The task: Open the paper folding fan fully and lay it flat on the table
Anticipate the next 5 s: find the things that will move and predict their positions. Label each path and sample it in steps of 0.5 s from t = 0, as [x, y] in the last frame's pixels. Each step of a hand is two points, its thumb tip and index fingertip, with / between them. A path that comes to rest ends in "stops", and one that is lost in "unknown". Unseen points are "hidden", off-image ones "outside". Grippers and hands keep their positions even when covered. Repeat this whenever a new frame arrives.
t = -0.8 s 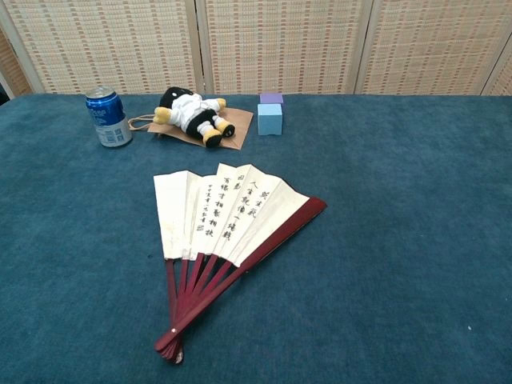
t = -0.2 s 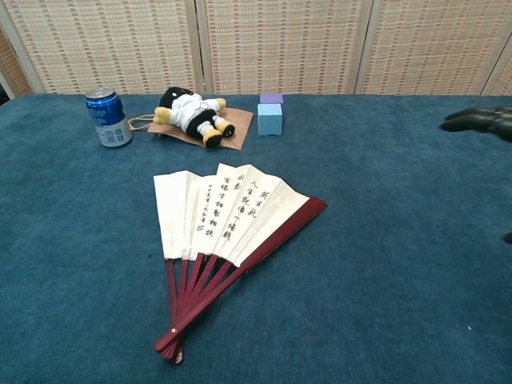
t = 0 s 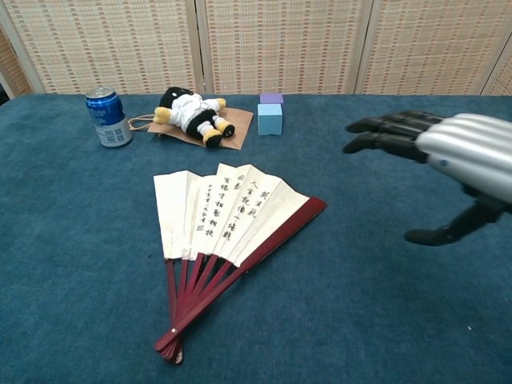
paper folding fan with red ribs: [222, 234] [222, 234] [222, 233] [218, 227] [207, 202] [168, 146] [129, 101] [96, 83] [86, 87] [80, 66] [79, 54]
right robot hand: [406, 236]/[344, 150] [327, 251]/[283, 195] [270, 260]/[243, 229] [255, 243]/[243, 227] [234, 187]/[227, 185] [201, 102]/[191, 90] [151, 42]/[146, 28] [100, 13]/[102, 2] [83, 5]/[87, 0] [115, 1]/[115, 0] [161, 22]/[155, 18]
left robot hand: outside outside outside outside outside outside [2, 204]/[62, 138] [42, 184]/[57, 145] [65, 153]/[48, 138] [35, 121]/[30, 105] [8, 100]/[16, 80]

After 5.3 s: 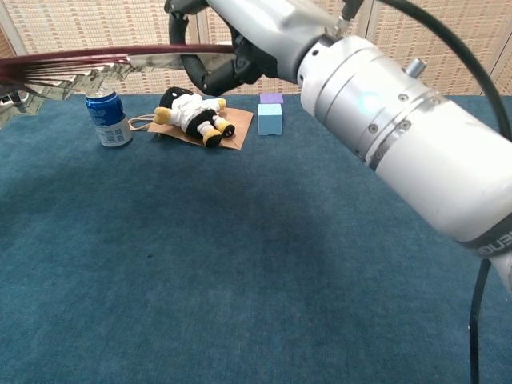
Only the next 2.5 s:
paper folding fan with red ribs: [88, 70] [143, 126] [159, 188] [188, 239] [196, 247] [196, 246]
right robot hand: [185, 54]/[178, 45] [243, 106]/[228, 96] [284, 174]/[247, 125] [360, 253]/[294, 166] [438, 243]/[366, 143] [500, 217]/[456, 108]
left robot hand: outside [20, 139]/[17, 125] [4, 204]/[26, 148] [0, 239]/[31, 172] outside outside

